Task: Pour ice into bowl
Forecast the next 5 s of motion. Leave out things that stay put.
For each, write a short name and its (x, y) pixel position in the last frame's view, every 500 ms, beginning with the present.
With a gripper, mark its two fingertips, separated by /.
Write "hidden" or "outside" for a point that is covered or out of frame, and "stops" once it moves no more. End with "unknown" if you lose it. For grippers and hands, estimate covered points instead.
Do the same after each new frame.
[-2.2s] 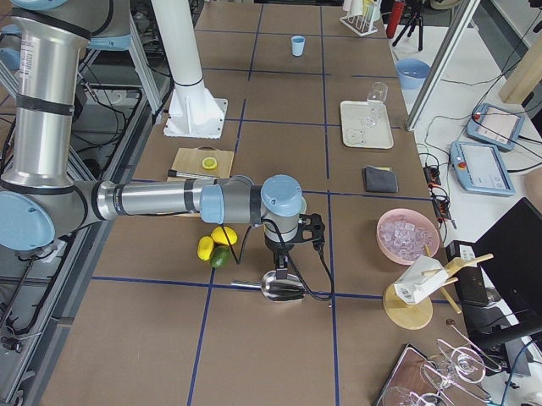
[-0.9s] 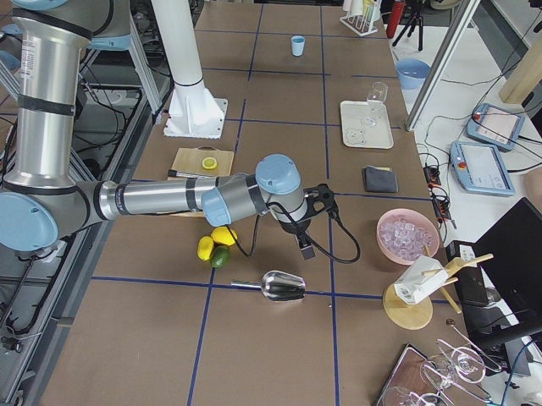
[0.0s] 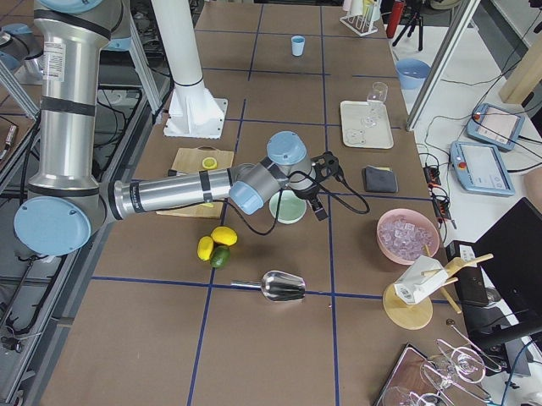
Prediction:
light green bowl: (288, 206) (288, 206) (288, 206) (287, 205) (294, 187) (307, 155) (306, 120) (301, 89) (296, 88) stops
robot's right gripper: (310, 194)/(322, 217) (295, 203)/(308, 222) (288, 211)/(299, 229) (291, 217)/(294, 222) (298, 209)/(299, 210) (312, 166)/(313, 167) (311, 122)/(312, 123) (301, 97)/(301, 98) (293, 97)/(293, 98) (297, 90)/(298, 97) (318, 89)/(321, 104)

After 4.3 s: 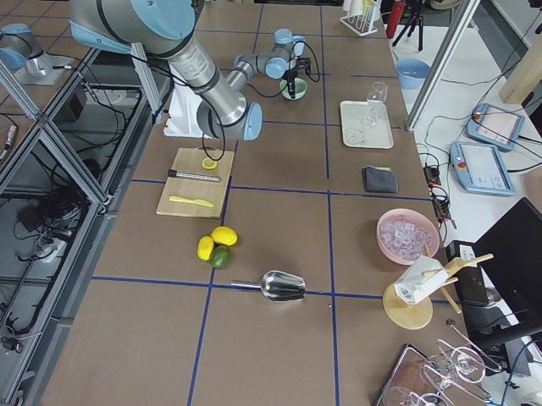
robot's left gripper: outside outside outside outside outside outside (315, 7)/(309, 15) (305, 23)/(302, 31) (297, 31)/(295, 40) (294, 36)/(293, 44) (295, 41)/(294, 50)
robot's right gripper: (293, 95)/(293, 98) (310, 83)/(312, 96) (334, 118)/(343, 134) (351, 179)/(367, 199) (328, 229)/(341, 256) (322, 237)/(333, 264) (320, 239)/(331, 267) (319, 241)/(329, 268) (317, 243)/(327, 271) stops

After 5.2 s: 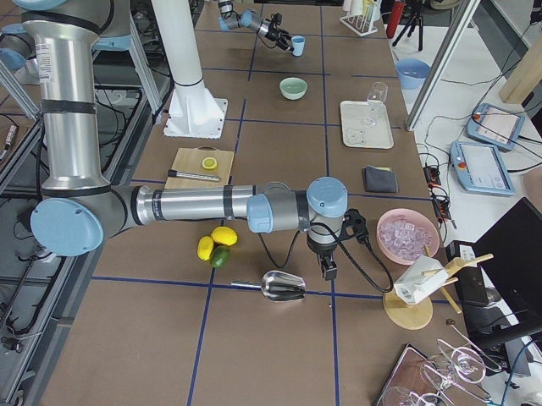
light blue cup: (297, 46) (298, 46) (298, 46) (299, 46) (299, 45) (300, 44) (300, 45) (300, 50) (301, 55) (303, 57) (302, 60)
robot's left gripper: (295, 43)/(295, 51) (298, 43)/(297, 52) (302, 44)/(302, 52) (302, 45)/(303, 53) (303, 47)/(304, 53) (303, 48)/(302, 53) (306, 45)/(302, 53) (308, 51)/(303, 60) (309, 56)/(303, 66) (313, 55)/(307, 67) (313, 57)/(308, 68)

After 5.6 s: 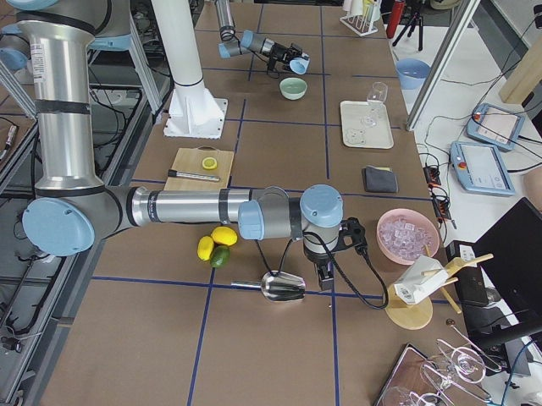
light blue cup: (300, 63) (299, 66) (299, 65) (300, 62) (297, 59) (293, 56) (289, 53) (289, 48) (293, 42) (296, 38) (299, 39)
robot's left gripper: (309, 61)/(305, 70) (308, 64)/(304, 72) (308, 64)/(305, 70) (308, 62)/(306, 67) (307, 52)/(305, 61) (305, 51)/(299, 64) (298, 54)/(291, 61) (294, 58)/(289, 59) (296, 54)/(292, 57) (303, 37)/(301, 41) (304, 36)/(304, 41)

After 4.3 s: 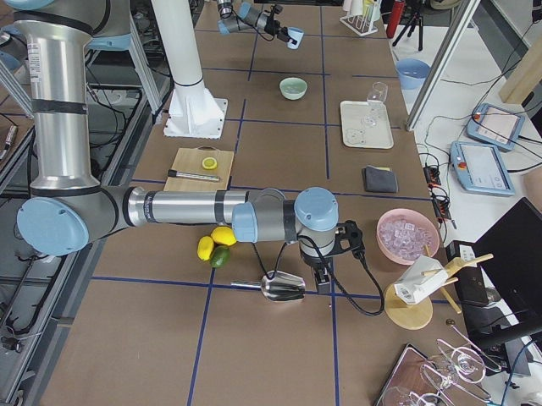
robot's left gripper: (300, 42)/(297, 46) (304, 34)/(304, 39) (305, 41)/(305, 47) (306, 44)/(306, 50) (306, 45)/(305, 51) (304, 43)/(304, 51) (304, 39)/(302, 48) (309, 28)/(306, 38) (319, 11)/(314, 23) outside outside
robot's right gripper: (313, 256)/(321, 287) (313, 256)/(321, 286) (314, 255)/(322, 286) (315, 254)/(324, 285) (317, 254)/(325, 284) (318, 253)/(327, 283) (319, 253)/(328, 283) (319, 252)/(328, 283) (320, 251)/(328, 282) (324, 246)/(332, 276) (324, 226)/(332, 256)

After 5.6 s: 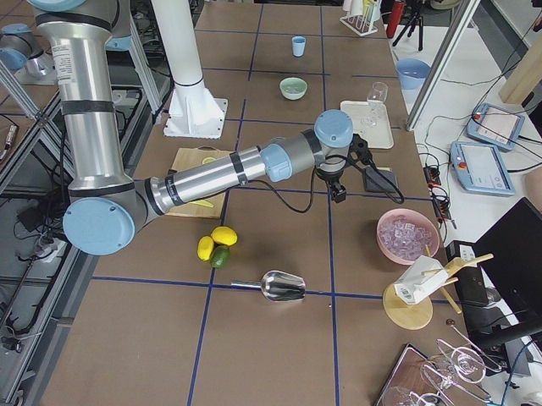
light green bowl: (293, 88) (293, 88) (293, 88) (293, 88) (293, 88) (296, 87) (302, 84) (309, 81) (313, 112) (316, 152) (318, 173)
robot's right gripper: (320, 175)/(334, 199) (319, 123)/(331, 143) (306, 90)/(313, 107) (295, 76)/(298, 90) (296, 83)/(298, 95) (293, 92)/(294, 101) (294, 96)/(294, 96) (308, 90)/(308, 91) (325, 107)/(326, 107) (331, 155)/(331, 156) (315, 205)/(315, 206)

